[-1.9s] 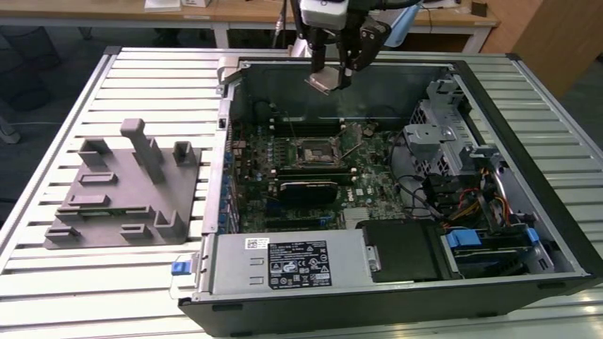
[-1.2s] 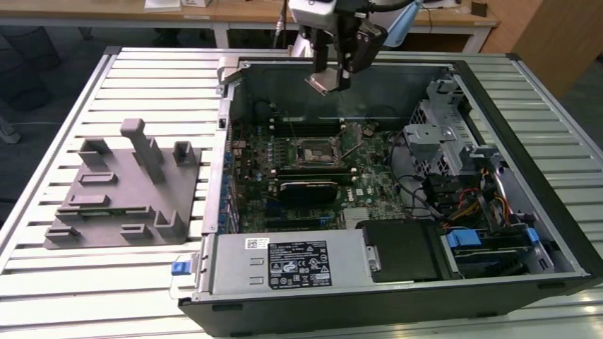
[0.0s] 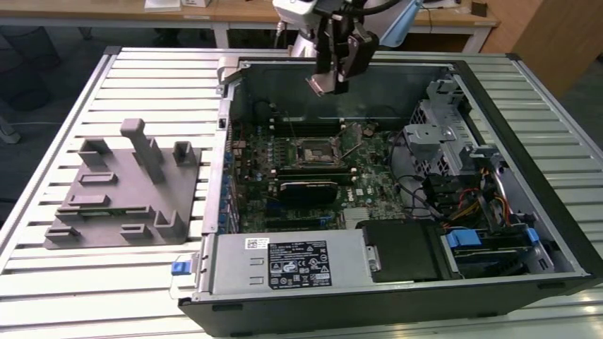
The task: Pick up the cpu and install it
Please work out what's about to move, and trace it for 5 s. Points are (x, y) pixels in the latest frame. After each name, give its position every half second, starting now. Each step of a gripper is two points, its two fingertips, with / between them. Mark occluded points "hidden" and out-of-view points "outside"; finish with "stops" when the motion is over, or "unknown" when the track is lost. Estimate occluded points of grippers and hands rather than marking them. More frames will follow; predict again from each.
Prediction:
square silver CPU: (324, 84) (324, 84) (324, 85) (324, 87) (324, 90) (324, 93) (324, 96) (323, 98) stops
gripper: (337, 98)/(324, 81) (336, 99)/(325, 82) (335, 101)/(326, 83) (334, 102)/(325, 84) (333, 106)/(326, 88) (332, 109)/(326, 91) (331, 111)/(326, 93) (331, 114)/(325, 96) stops

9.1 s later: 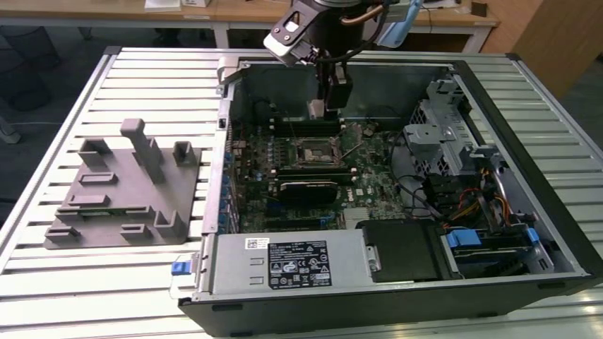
square silver CPU: (321, 108) (321, 111) (321, 114) (321, 117) (320, 121) (320, 124) (319, 127) (319, 129) (319, 132) (318, 134) (318, 137)
gripper: (328, 123)/(324, 106) (328, 126)/(323, 108) (327, 130)/(322, 112) (327, 133)/(323, 116) (326, 135)/(322, 118) (326, 138)/(322, 121) (325, 141)/(322, 124) (325, 144)/(321, 126) (325, 146)/(321, 129) stops

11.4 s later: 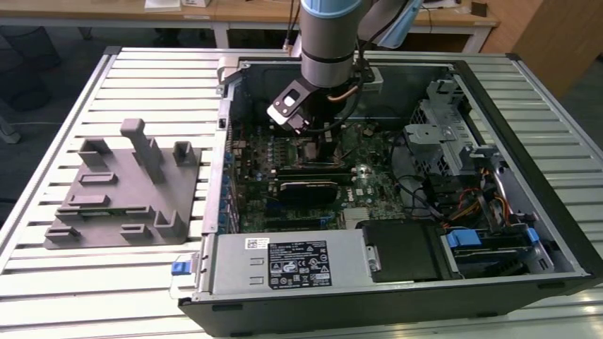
gripper: (320, 163)/(317, 147) (320, 163)/(317, 147) (320, 163)/(317, 147) (320, 164)/(317, 145) (320, 163)/(317, 144) (321, 160)/(317, 141) (320, 156)/(318, 143) (320, 150)/(319, 145) (319, 145)/(319, 145) stops

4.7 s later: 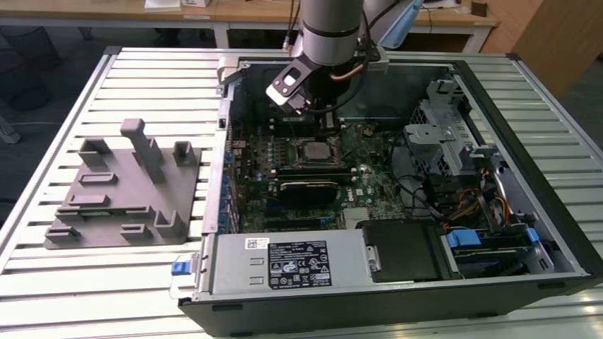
gripper: (320, 143)/(320, 143) (320, 141)/(320, 141) (320, 139)/(320, 139) (321, 136)/(320, 136) (321, 131)/(321, 131) (322, 131)/(322, 131) (324, 133)/(324, 133) (334, 133)/(334, 133) (335, 132)/(335, 132) (342, 132)/(342, 132) (348, 132)/(348, 132)

